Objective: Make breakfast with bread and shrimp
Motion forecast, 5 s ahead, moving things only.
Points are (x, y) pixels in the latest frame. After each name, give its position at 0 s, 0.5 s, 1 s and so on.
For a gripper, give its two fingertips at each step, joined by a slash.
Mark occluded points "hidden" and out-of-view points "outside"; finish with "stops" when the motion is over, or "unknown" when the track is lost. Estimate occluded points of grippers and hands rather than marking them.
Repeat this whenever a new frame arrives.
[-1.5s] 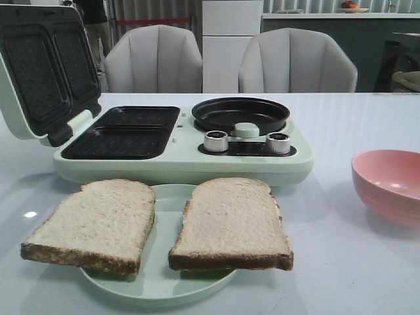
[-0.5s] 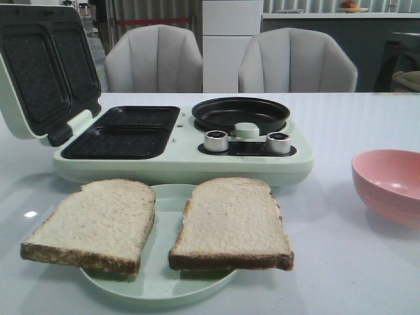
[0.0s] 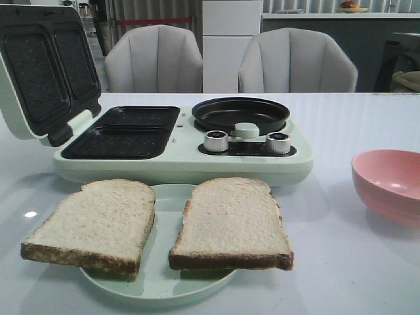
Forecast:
bread slice: (96, 226) (96, 226) (96, 226) (96, 226) (96, 226) (96, 226) (96, 226) (96, 226) (97, 219) (98, 206) (113, 119)
robot's left gripper: outside outside outside outside outside (3, 195)/outside (26, 183)/(10, 257) (53, 198)/(40, 266) (54, 212)/(50, 244) (46, 198)/(45, 216) (29, 58)/(33, 77)

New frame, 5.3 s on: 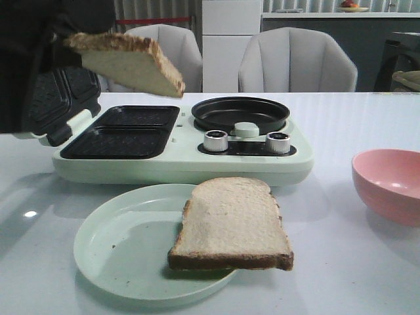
bread slice: (127, 64) (138, 61) (145, 66) (144, 89) (145, 94) (145, 103) (145, 107) stops
robot's left gripper: outside/(50, 10) outside (103, 28)/(107, 39) (108, 62)/(111, 72) (110, 60)/(115, 76) (108, 54)/(117, 81) (107, 47)/(118, 75) (68, 43)/(82, 72) (50, 21)/(81, 44) (12, 5)/(49, 18) outside

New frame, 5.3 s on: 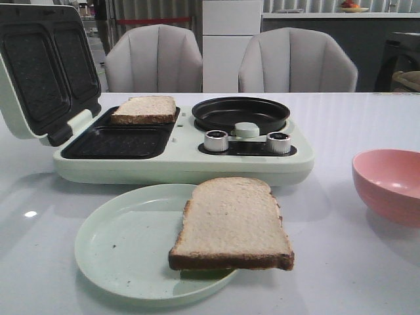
bread slice: (231, 225) (231, 225) (231, 225) (231, 225) (232, 218) (233, 211) (225, 184) (177, 77) (129, 100) (119, 125) (121, 133)
robot's right gripper: outside (371, 193)/outside (277, 207)/(330, 227) (240, 201)/(286, 219) (238, 217)/(283, 233) (244, 212)/(265, 220) (240, 163)/(261, 172) (189, 52)/(208, 64) (136, 86)/(152, 96) (123, 104)/(155, 122) (162, 69)/(199, 75)

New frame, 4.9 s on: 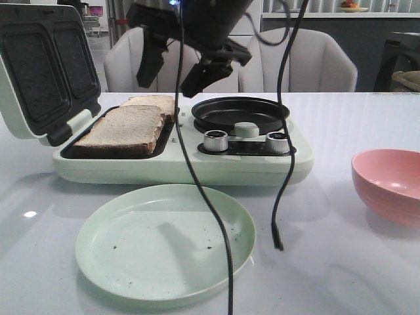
mint green sandwich maker lid: (46, 73) (46, 73) (46, 73) (46, 73) (46, 73) (46, 73) (46, 73) (47, 73) (59, 75) (96, 91) (120, 110)
robot's left gripper: outside outside outside outside outside outside outside outside outside (39, 24)/(44, 18) (98, 26)/(103, 21)
robot's right gripper: (150, 81)/(185, 90) (248, 53)/(292, 48) (380, 81)/outside outside stops

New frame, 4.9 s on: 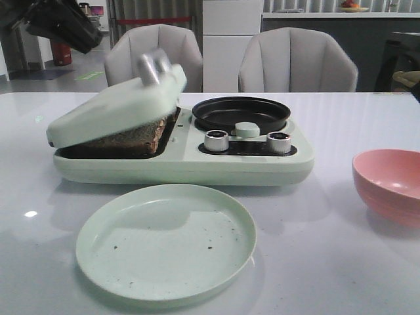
pink bowl: (399, 186) (399, 186) (399, 186) (399, 186) (399, 186) (399, 186) (399, 186) (399, 186) (399, 186) (369, 101) (333, 20)
robot's left gripper: (90, 25)/(95, 19) outside outside outside stops

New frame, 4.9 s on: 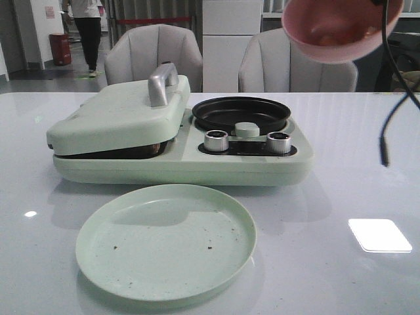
pink bowl: (342, 22) (303, 13) (264, 5) (253, 5) (256, 21) (331, 26) (378, 72) (377, 150) (388, 174) stops
shrimp: (333, 41) (289, 76) (245, 110) (228, 123) stops
shrimp: (364, 33) (315, 27) (265, 20) (249, 29) (248, 104) (248, 119) stops

